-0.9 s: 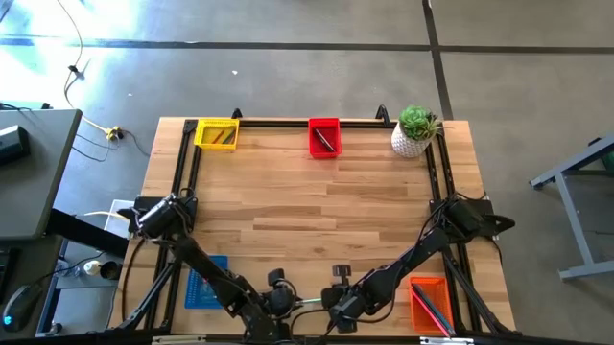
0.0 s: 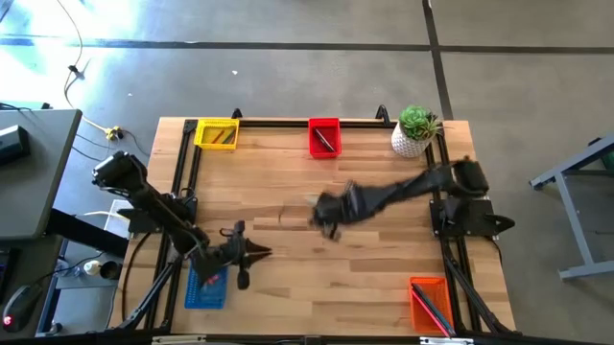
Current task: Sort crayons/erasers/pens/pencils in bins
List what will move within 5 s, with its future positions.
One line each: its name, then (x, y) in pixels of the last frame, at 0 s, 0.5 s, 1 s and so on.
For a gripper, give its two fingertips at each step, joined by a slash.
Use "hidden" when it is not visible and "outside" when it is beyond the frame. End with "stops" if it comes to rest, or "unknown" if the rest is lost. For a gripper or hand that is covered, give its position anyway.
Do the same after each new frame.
silver-white pen: (315, 200) hidden hidden hidden hidden (324, 138) stops
robot's left gripper: (272, 253)/(272, 255) (275, 236)/(275, 236) (281, 223)/(281, 223) (282, 220)/(282, 220) (270, 208)/(270, 208) (269, 194)/(269, 194) (263, 180)/(263, 180) (257, 175)/(257, 175) (252, 175)/(252, 175) (244, 171)/(244, 171) (240, 175)/(240, 175)
robot's right gripper: (334, 214)/(335, 213) (329, 147)/(330, 146) (329, 146)/(330, 146) (328, 144)/(333, 142) (306, 142)/(306, 142) (288, 158)/(288, 158) (328, 165)/(328, 165) (370, 164)/(370, 164) (380, 167)/(380, 167) stops

